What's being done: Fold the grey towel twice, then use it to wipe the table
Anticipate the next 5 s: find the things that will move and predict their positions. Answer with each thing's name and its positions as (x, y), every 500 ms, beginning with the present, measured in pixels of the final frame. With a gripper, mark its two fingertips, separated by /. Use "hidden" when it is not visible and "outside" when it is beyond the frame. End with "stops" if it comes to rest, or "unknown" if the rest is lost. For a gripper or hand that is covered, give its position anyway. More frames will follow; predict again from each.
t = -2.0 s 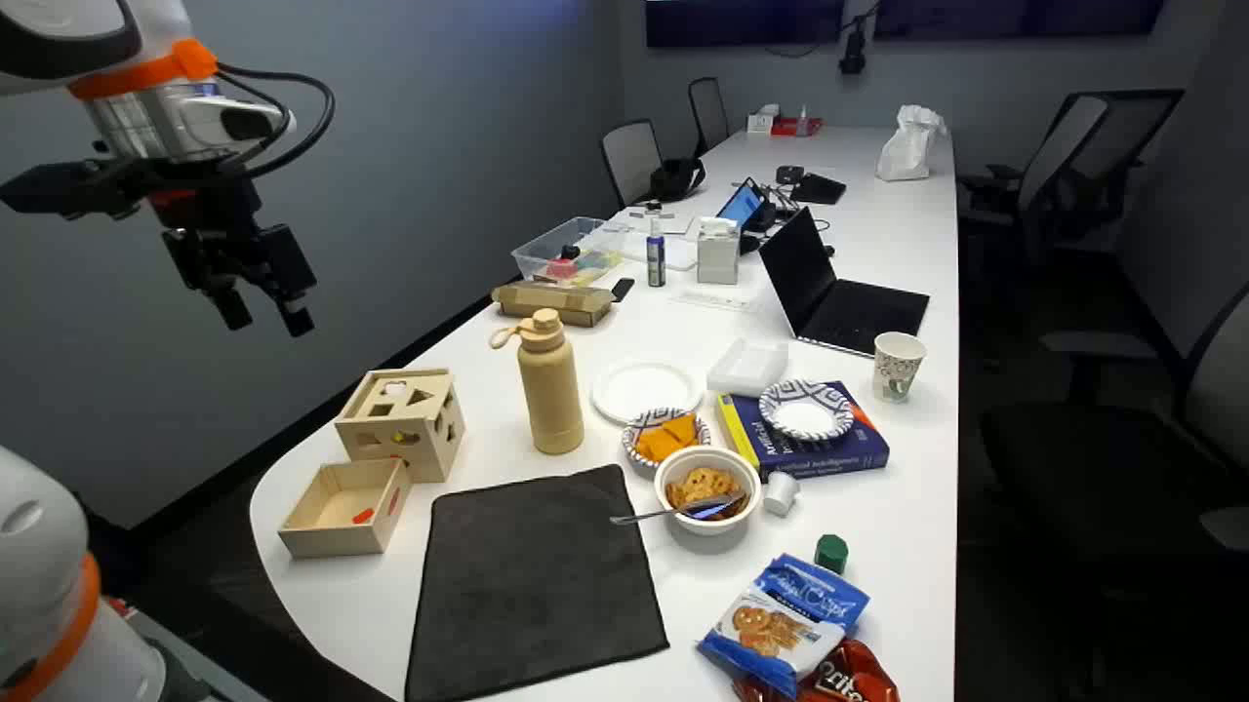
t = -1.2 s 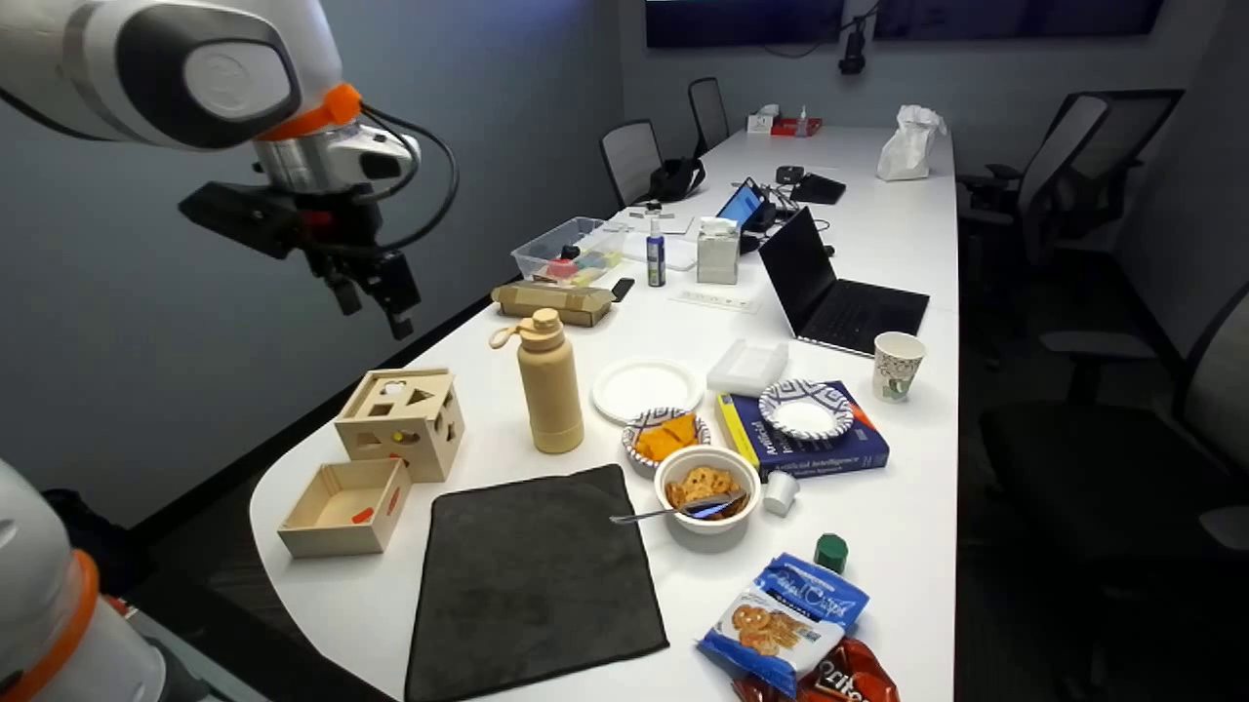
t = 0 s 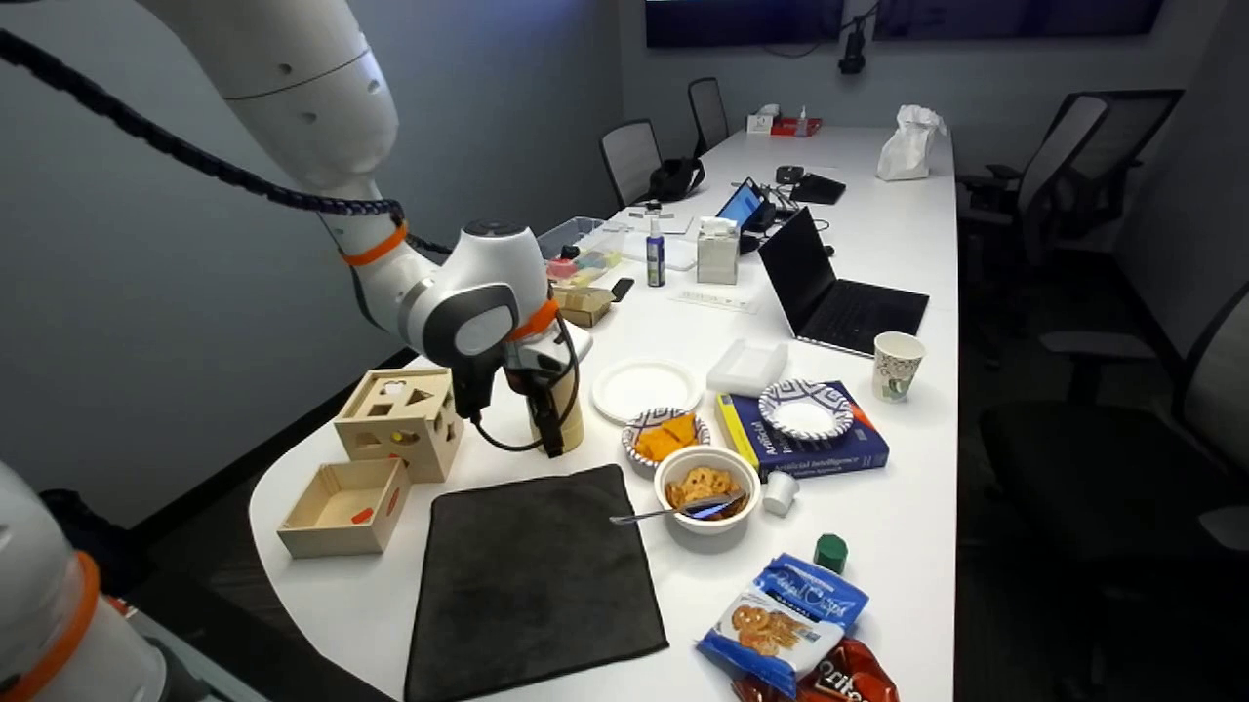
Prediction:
gripper: (555, 453)/(543, 414) (592, 465)/(583, 428) (602, 489)/(596, 450) (604, 493)/(600, 454) (611, 492)/(607, 456) (610, 479)/(608, 465) (614, 477)/(614, 474) (603, 483)/(603, 480) (577, 476)/(577, 472) (535, 508)/(535, 504) (538, 536)/(539, 532)

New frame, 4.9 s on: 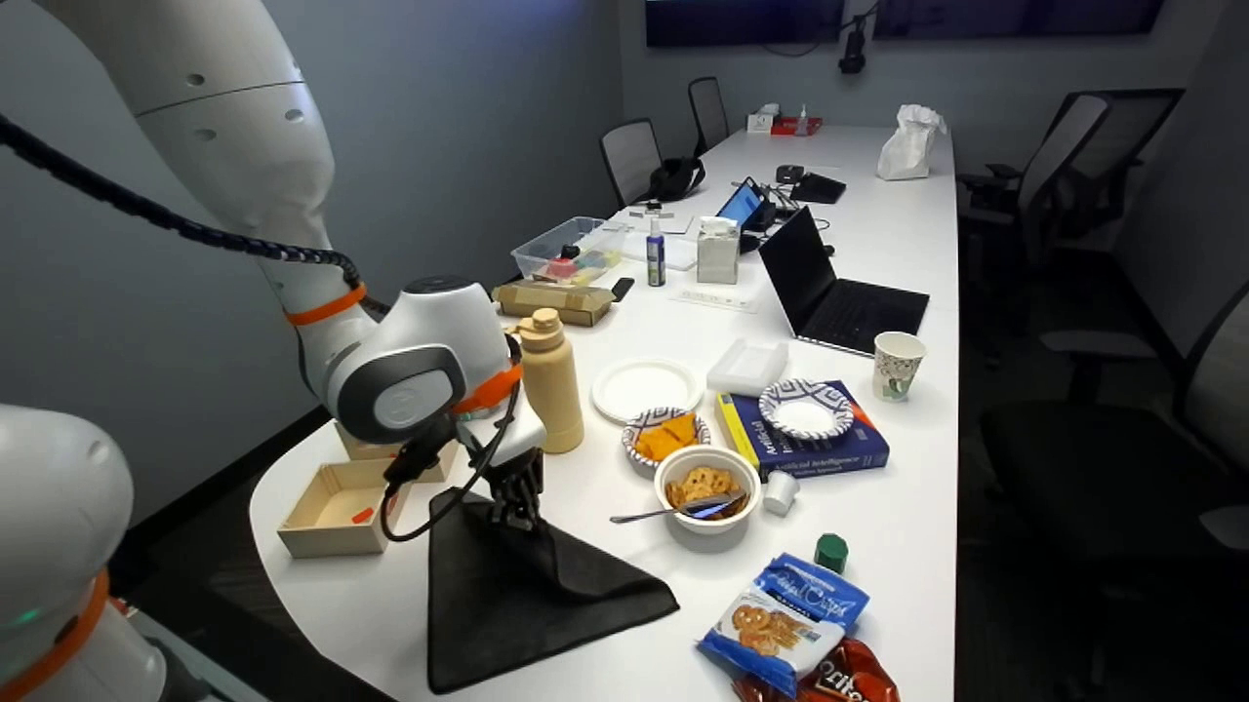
grey towel: (519, 593) (518, 594) (512, 600) (507, 605) stops
gripper: (532, 534)/(533, 530) (533, 542)/(534, 538) (501, 566)/(503, 562) (466, 598)/(469, 594) (463, 604)/(466, 600) (452, 612)/(455, 608) (460, 614)/(470, 595) (483, 624)/(508, 579) (536, 625)/(570, 574) (569, 637)/(606, 586) (586, 666)/(627, 616)

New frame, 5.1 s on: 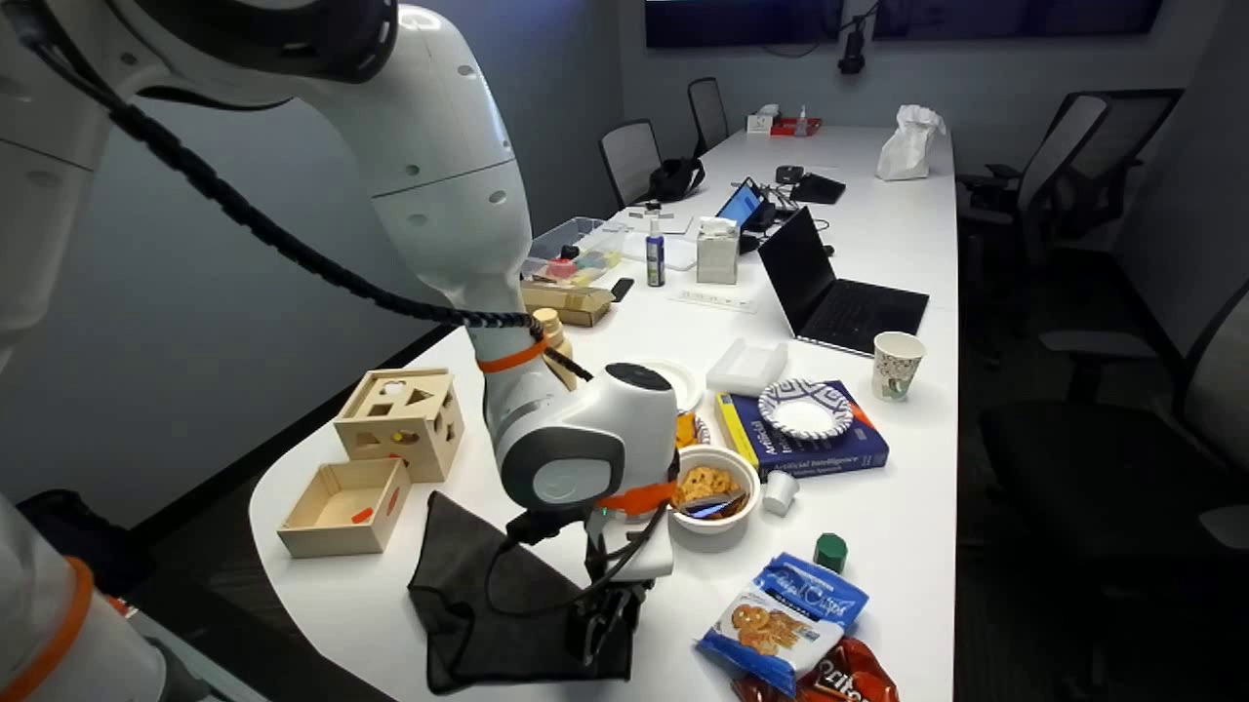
grey towel: (503, 612) (503, 612) (496, 603) (488, 592) (478, 584) (471, 578) (470, 574) (468, 568) (462, 559) stops
gripper: (589, 670)/(627, 624) (609, 659)/(623, 642) (629, 656)/(630, 655) (604, 604)/(605, 602) (528, 542)/(529, 541) (470, 516)/(471, 515) (470, 512)/(470, 512) (469, 511)/(470, 511) (456, 508)/(456, 507) (446, 504)/(446, 503) (439, 496)/(445, 476)

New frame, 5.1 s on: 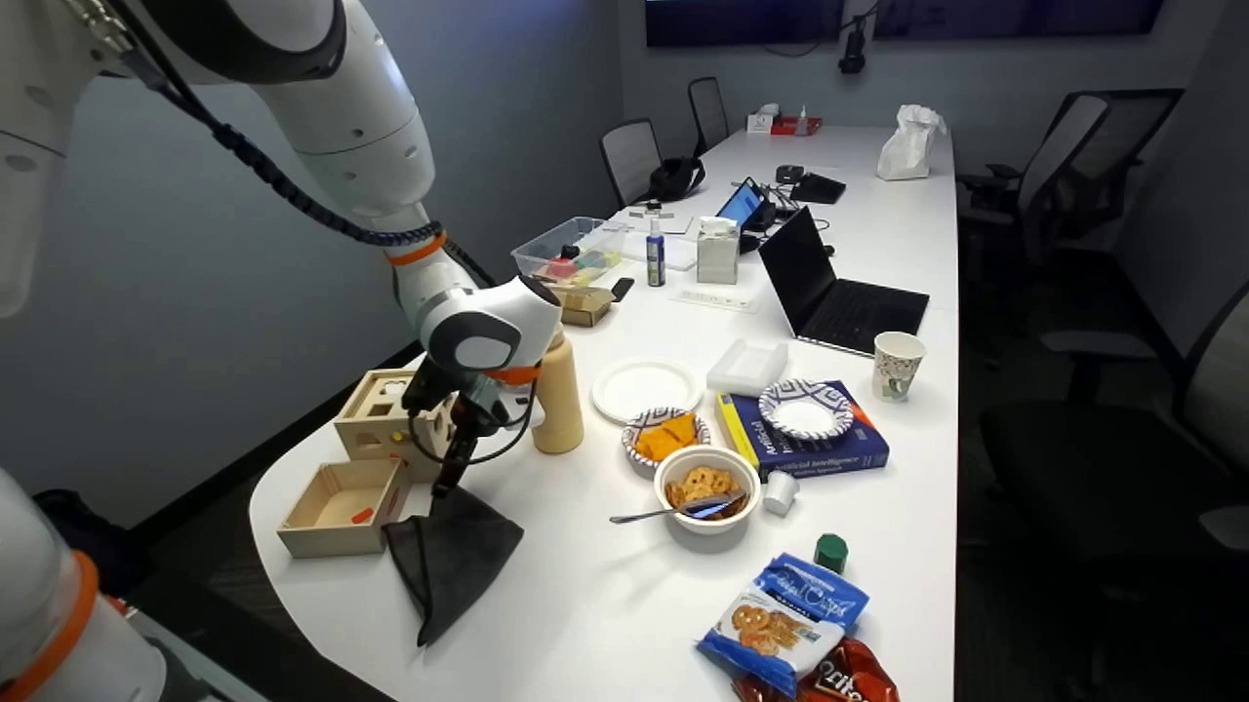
grey towel: (453, 556) (453, 556) (453, 556) (453, 556) (453, 555) (454, 554) (455, 555) (456, 559) (459, 569) (465, 579) (466, 586)
gripper: (440, 495)/(448, 470) (447, 499)/(458, 462) (439, 506)/(449, 471) (444, 503)/(450, 478) (448, 492)/(449, 488) (449, 488)/(449, 488) (451, 485)/(451, 484) (441, 507)/(441, 506) (439, 533)/(439, 531) (453, 557)/(454, 556) (443, 577)/(444, 576)

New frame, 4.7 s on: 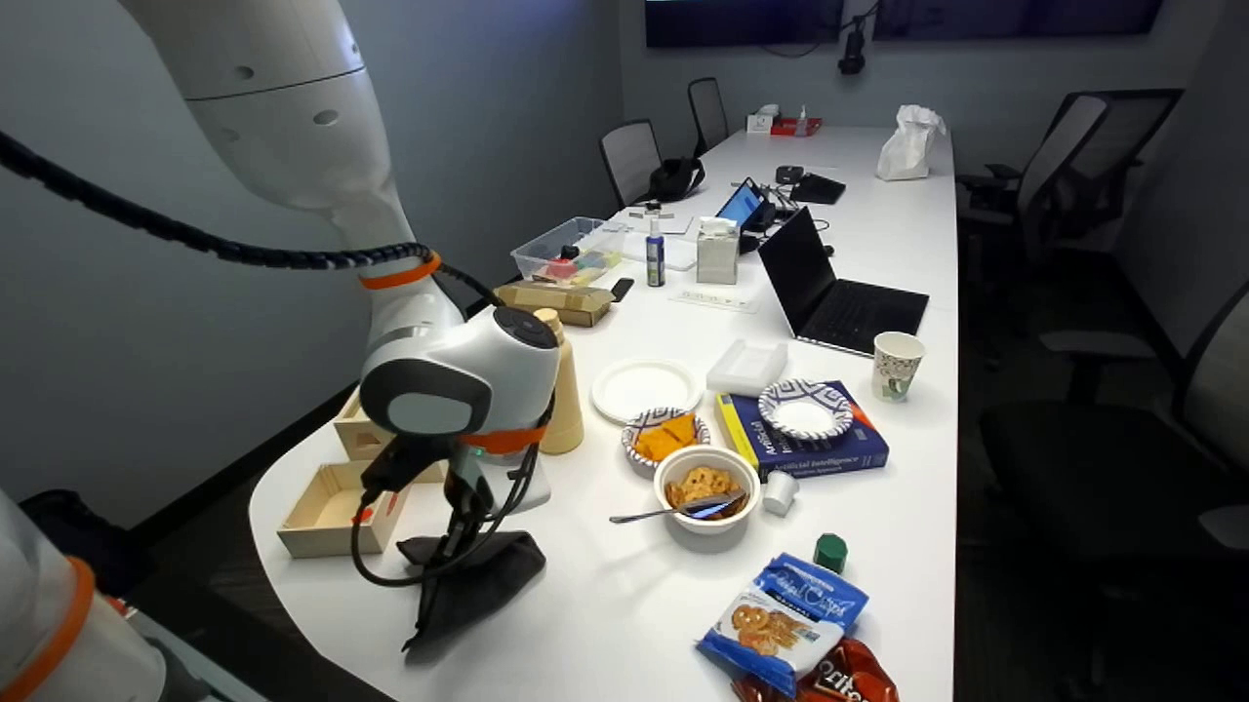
gripper: (454, 564)/(454, 562) (441, 583)/(441, 581) (454, 593)/(455, 592) (438, 614)/(444, 607) (416, 644)/(449, 606) (441, 606)/(480, 556) (438, 562)/(469, 513) (439, 578)/(469, 525) (450, 602)/(478, 547) (459, 600)/(473, 572) (477, 575)/(480, 569)

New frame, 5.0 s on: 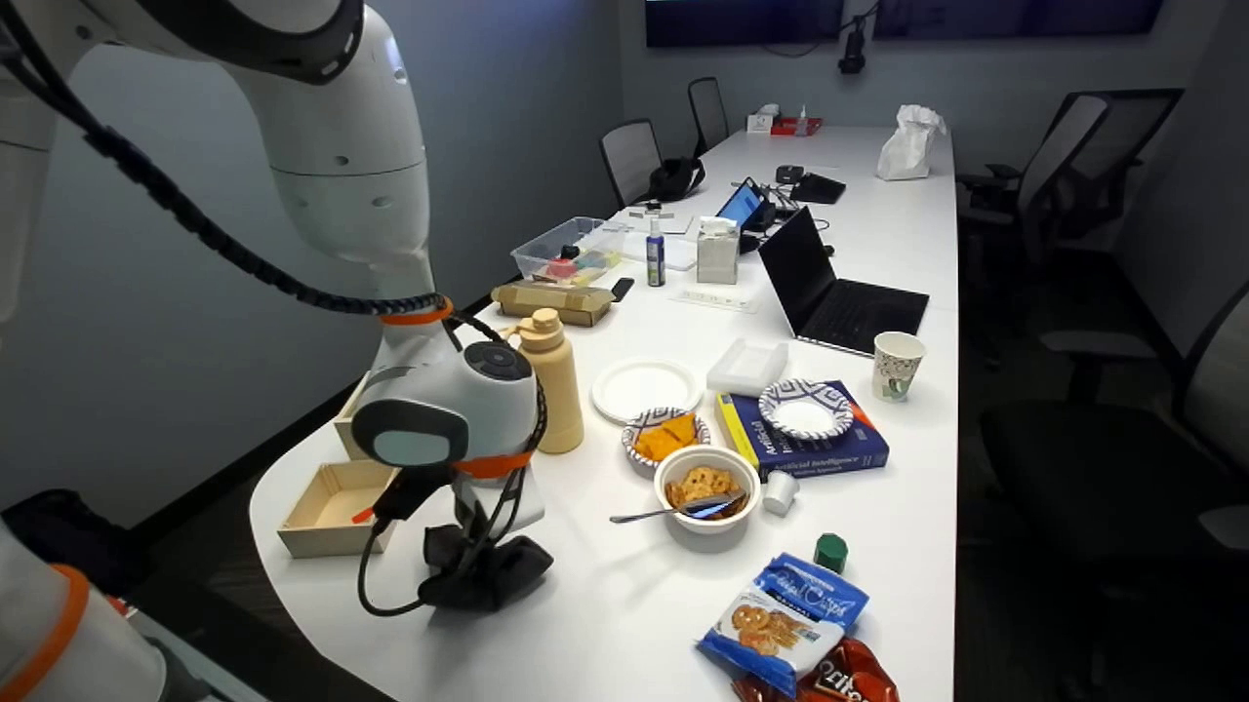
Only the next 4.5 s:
grey towel: (480, 569) (515, 515) (530, 523) (543, 535) (554, 536) (522, 514) (502, 576) (533, 565) (572, 542) (537, 502)
gripper: (477, 575)/(480, 569) (515, 520)/(517, 514) (513, 515)/(515, 509) (520, 537)/(523, 532) (547, 539)/(550, 533) (513, 521)/(516, 516) (494, 574)/(498, 568) (544, 625)/(549, 618) (566, 543)/(570, 538) (534, 507)/(536, 501)

